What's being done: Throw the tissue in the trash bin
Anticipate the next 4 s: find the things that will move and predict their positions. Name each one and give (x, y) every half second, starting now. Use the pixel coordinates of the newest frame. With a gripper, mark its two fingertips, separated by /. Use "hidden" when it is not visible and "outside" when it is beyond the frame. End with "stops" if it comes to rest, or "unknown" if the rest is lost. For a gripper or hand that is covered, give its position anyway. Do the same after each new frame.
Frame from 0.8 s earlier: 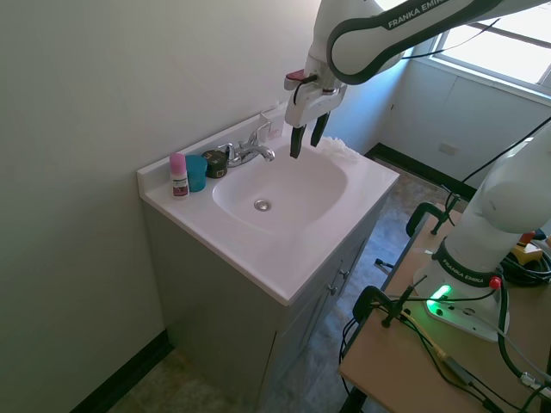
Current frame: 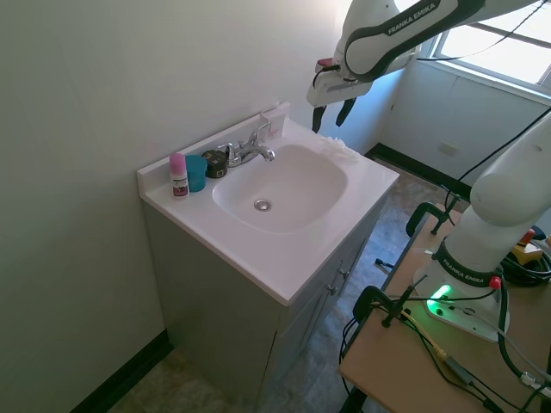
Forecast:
crumpled white tissue: (338, 149) (338, 149) (338, 150) (338, 150) (336, 145) (359, 125) (376, 118) (366, 142) hidden
robot gripper: (315, 132)/(337, 126) (314, 147)/(337, 141) (313, 153)/(332, 147) (318, 152)/(331, 146) (322, 145)/(327, 142) (348, 120)/(351, 120) (366, 111)/(370, 111) (355, 135)/(359, 135) (346, 139)/(353, 140)

